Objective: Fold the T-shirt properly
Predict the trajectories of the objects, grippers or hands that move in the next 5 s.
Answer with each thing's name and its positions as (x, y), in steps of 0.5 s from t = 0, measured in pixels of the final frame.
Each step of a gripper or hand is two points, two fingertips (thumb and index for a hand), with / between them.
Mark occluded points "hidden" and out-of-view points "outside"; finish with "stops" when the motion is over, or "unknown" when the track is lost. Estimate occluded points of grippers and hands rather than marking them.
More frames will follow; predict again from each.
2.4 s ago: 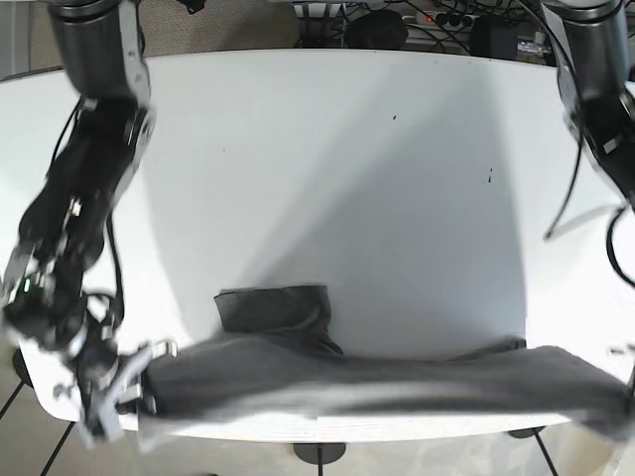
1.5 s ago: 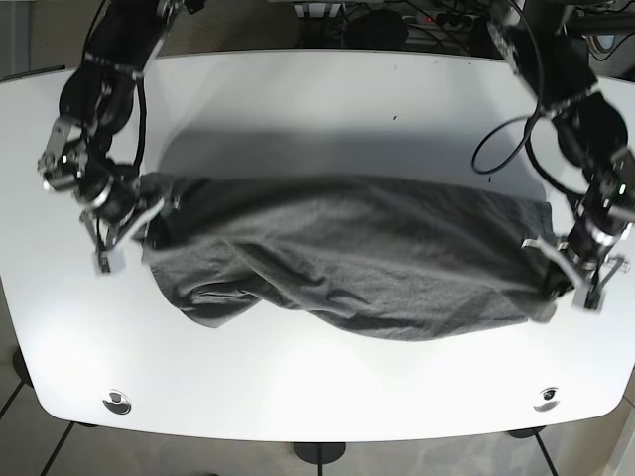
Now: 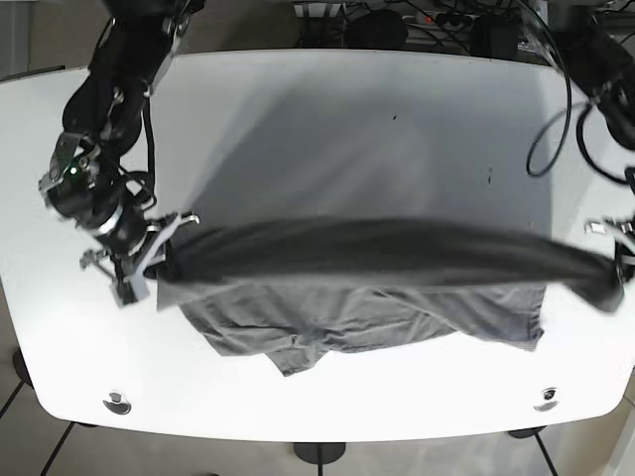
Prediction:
grey T-shirt: (367, 284) (349, 241) (347, 228) (347, 227) (347, 226) (351, 221) (352, 219) (333, 197) (327, 191) stops
robot's left gripper: (624, 301)/(623, 301) (589, 145)/(588, 145) (594, 202)/(593, 202) (613, 218)/(583, 214) (581, 179)/(573, 178) (574, 163)/(574, 163) (575, 161)/(575, 161) (572, 122)/(572, 122) (603, 118)/(591, 115) (601, 253)/(577, 249) (572, 305)/(549, 304)
robot's right gripper: (174, 284)/(170, 285) (171, 143)/(168, 144) (173, 166)/(165, 168) (179, 150)/(139, 158) (161, 135)/(156, 136) (132, 134)/(109, 140) (161, 127)/(135, 130) (139, 110)/(136, 111) (138, 88)/(125, 90) (152, 211)/(110, 216) (180, 278)/(148, 279)

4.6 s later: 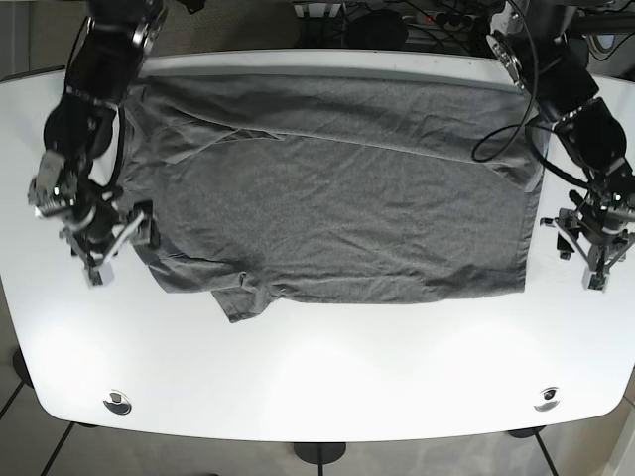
grey T-shirt: (326, 190) (326, 190) (326, 190) (326, 191) (331, 190) (329, 162) (327, 152) (332, 153) stops
robot's left gripper: (590, 269)/(567, 265) (575, 302)/(552, 302) (541, 292)/(520, 294) (515, 292)/(513, 292) (528, 303)/(527, 303) (549, 228)/(548, 228) (589, 203)/(562, 199) (557, 212)/(531, 204) (585, 206)/(558, 203) (567, 234)/(543, 235) (568, 240)/(544, 239)
robot's right gripper: (156, 247)/(118, 252) (180, 277)/(148, 277) (182, 273)/(179, 273) (182, 272)/(179, 272) (151, 280)/(148, 281) (144, 184)/(141, 185) (151, 177)/(109, 182) (168, 217)/(125, 222) (214, 236)/(177, 242) (216, 234)/(212, 234) (215, 233)/(211, 234)

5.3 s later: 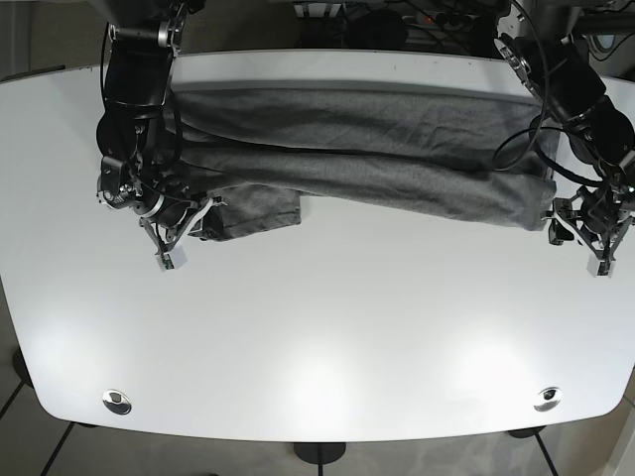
grey T-shirt: (333, 153) (333, 153) (340, 162) (349, 162) (355, 150) (354, 165) (352, 179) (349, 189) (347, 195) (348, 193) (334, 190)
robot's left gripper: (584, 252)/(559, 250) (545, 239)/(522, 236) (546, 267)/(546, 267) (575, 223)/(574, 223) (577, 175)/(568, 173) (573, 174)/(548, 168) (545, 202)/(536, 201) (576, 216)/(553, 219) (569, 198)/(547, 202) (545, 200)/(533, 202) (535, 219)/(531, 218)
robot's right gripper: (215, 233)/(211, 234) (215, 233)/(211, 233) (201, 238)/(199, 238) (174, 214)/(172, 215) (176, 161)/(169, 163) (215, 174)/(193, 178) (184, 208)/(176, 208) (197, 208)/(188, 209) stops

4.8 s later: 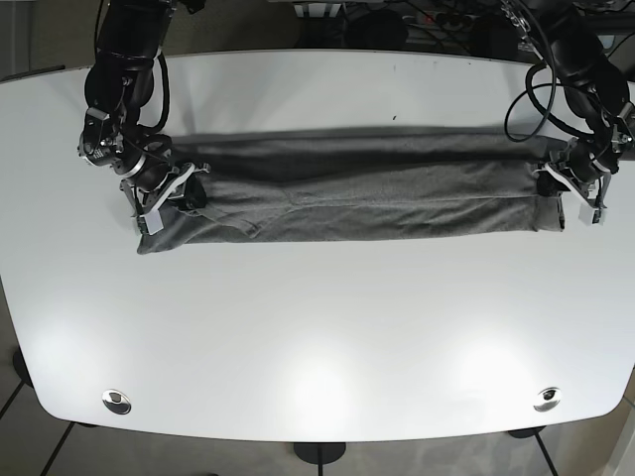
grey T-shirt: (349, 188) (310, 193) (300, 194) (300, 195) (293, 200) (284, 205) (275, 211) (268, 212) (271, 211) stops
robot's left gripper: (550, 201)/(546, 200) (443, 233)/(438, 231) (379, 236)/(363, 226) (412, 263)/(390, 252) (464, 211)/(460, 210) (461, 204)/(457, 202) (409, 207)/(405, 205) (347, 214)/(343, 212) (346, 214)/(342, 213) (452, 239)/(448, 237) (344, 212)/(330, 199)
robot's right gripper: (199, 206)/(190, 207) (203, 206)/(194, 207) (205, 206)/(196, 207) (204, 231)/(195, 232) (143, 222)/(120, 202) (191, 209)/(170, 197) (186, 237)/(181, 237) (287, 216)/(281, 218) (336, 204)/(285, 232) (315, 202)/(263, 229) (234, 290)/(207, 299)

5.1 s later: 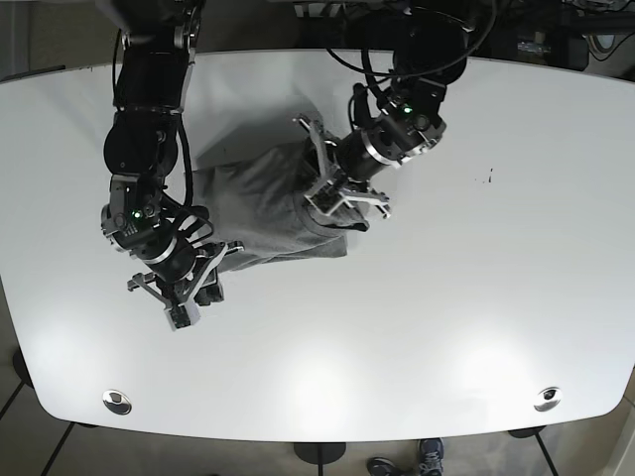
grey T-shirt: (272, 208) (283, 221) (322, 229) (373, 221) (384, 223) (541, 199) (631, 179) stops
human hand: outside outside outside outside outside outside outside outside outside (614, 372)/(623, 361) (611, 305)/(617, 283)
robot's left gripper: (302, 209)/(293, 199) (326, 190)/(323, 187) (379, 261)/(376, 258) (442, 302)/(417, 292) (385, 258)/(353, 243) (543, 232)/(517, 220) outside/(624, 224) (541, 260)/(513, 242) (440, 236)/(404, 221) (445, 244)/(419, 239) (471, 278)/(428, 268)
robot's right gripper: (216, 296)/(206, 299) (217, 257)/(212, 259) (251, 222)/(245, 224) (355, 172)/(350, 176) (290, 220)/(284, 222) (263, 227)/(257, 228) (265, 231)/(259, 233) (245, 227)/(238, 229) (235, 211)/(228, 213) (236, 224)/(229, 226) (301, 279)/(269, 294)

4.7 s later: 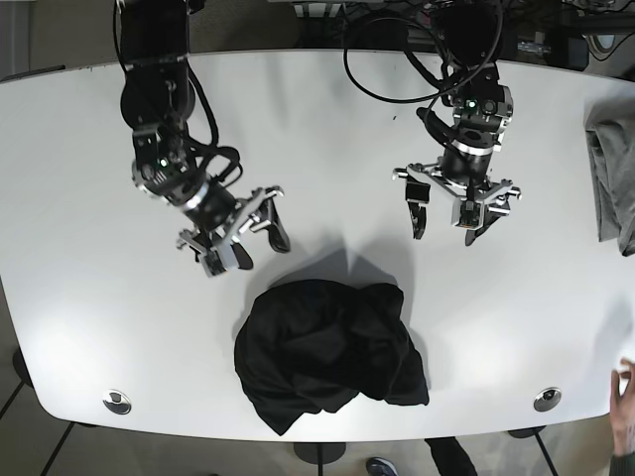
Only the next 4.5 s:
grey T-shirt: (631, 179) (630, 181) (597, 352) (574, 411) hidden hidden hidden hidden hidden hidden
black T-shirt: (325, 349) (325, 349) (323, 326) (307, 242) (302, 235) (301, 234) (301, 234) (308, 315) (320, 377) (331, 367)
human hand: (614, 372)/(623, 361) (608, 260)/(612, 231) (614, 374)/(621, 363) (573, 424)/(587, 416) outside outside outside outside outside outside
robot's left gripper: (470, 252)/(425, 246) (470, 273)/(428, 263) (472, 274)/(430, 264) (508, 273)/(466, 268) (453, 254)/(414, 238) (541, 242)/(503, 234) (535, 231)/(497, 222) (531, 239)/(492, 232) (503, 211)/(464, 200) (420, 279)/(378, 268)
robot's right gripper: (282, 255)/(249, 268) (310, 306)/(279, 318) (315, 281)/(312, 282) (240, 150)/(238, 151) (216, 173)/(214, 174) (315, 204)/(271, 241) (347, 221)/(325, 258) (329, 384)/(327, 386) outside outside

